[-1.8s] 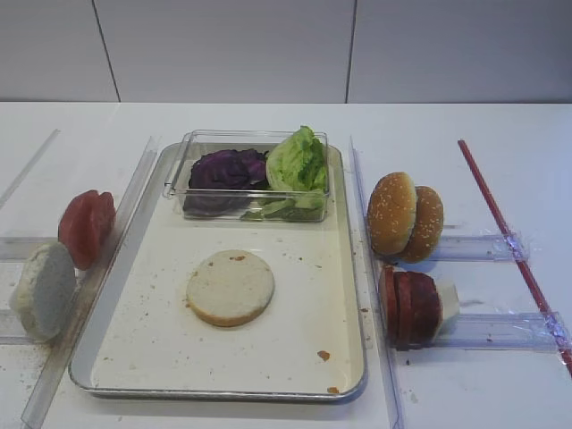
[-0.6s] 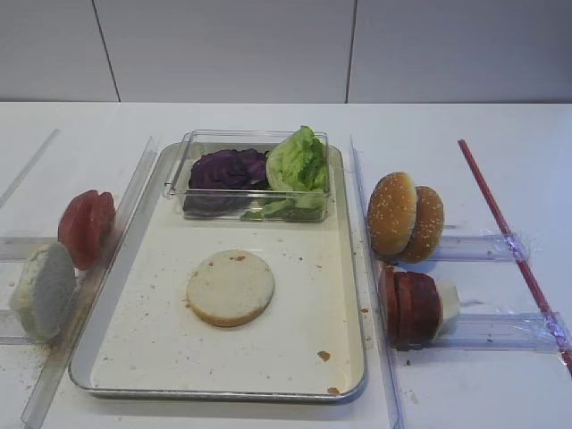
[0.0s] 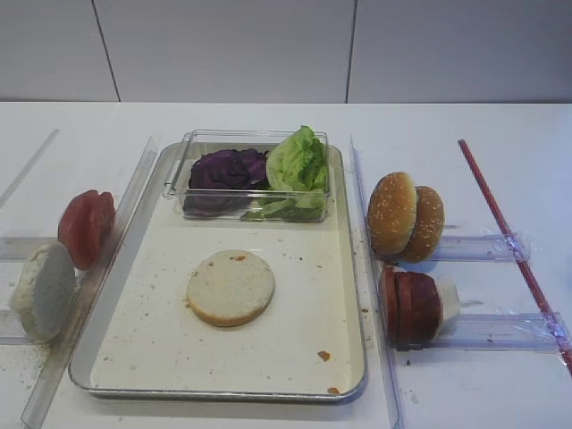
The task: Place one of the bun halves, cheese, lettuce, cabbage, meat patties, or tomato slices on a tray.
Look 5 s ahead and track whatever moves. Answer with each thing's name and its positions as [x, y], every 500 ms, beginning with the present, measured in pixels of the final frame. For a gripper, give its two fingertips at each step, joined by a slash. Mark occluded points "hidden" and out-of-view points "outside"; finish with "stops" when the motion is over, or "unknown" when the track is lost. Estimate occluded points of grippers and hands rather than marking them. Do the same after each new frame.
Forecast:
robot's right gripper: outside outside [404, 55]/[459, 58] [278, 110]/[325, 108] [265, 140]/[308, 137] [261, 158]/[308, 155] [254, 163]/[300, 161] [258, 166]/[303, 163] [262, 180]/[306, 176] [273, 182]/[300, 179] [287, 181]/[296, 180]

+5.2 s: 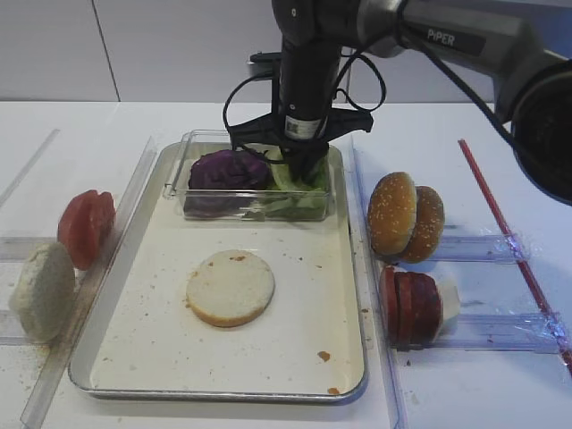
green lettuce leaf: [294, 170] [294, 156] [290, 144] [285, 133] [281, 122] [254, 177] [250, 231] [235, 277] [233, 276] [231, 273] [230, 271]
robot's right gripper: [294, 178]/[298, 177] [289, 155]/[292, 155] [279, 132]/[283, 132] [271, 111]/[275, 111] [261, 107]/[265, 107] [234, 162]/[239, 162] [228, 220]/[233, 219] [217, 276]/[221, 276] [207, 281]/[225, 277] [200, 279]/[245, 268] [193, 251]/[242, 241]

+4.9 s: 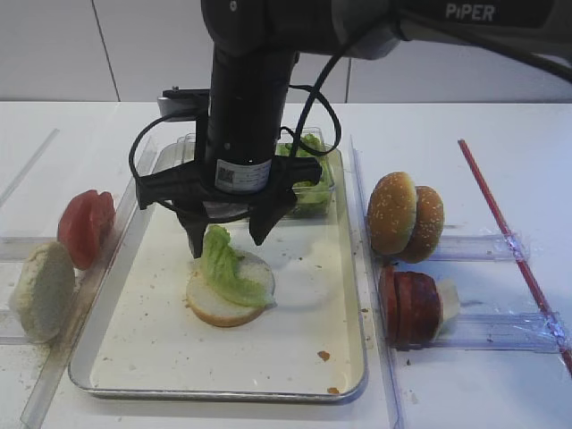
robot's right gripper: [194, 255]/[243, 245] [212, 213]/[263, 206] [331, 163]/[382, 162] [489, 150]/[546, 153] outside outside outside outside stops

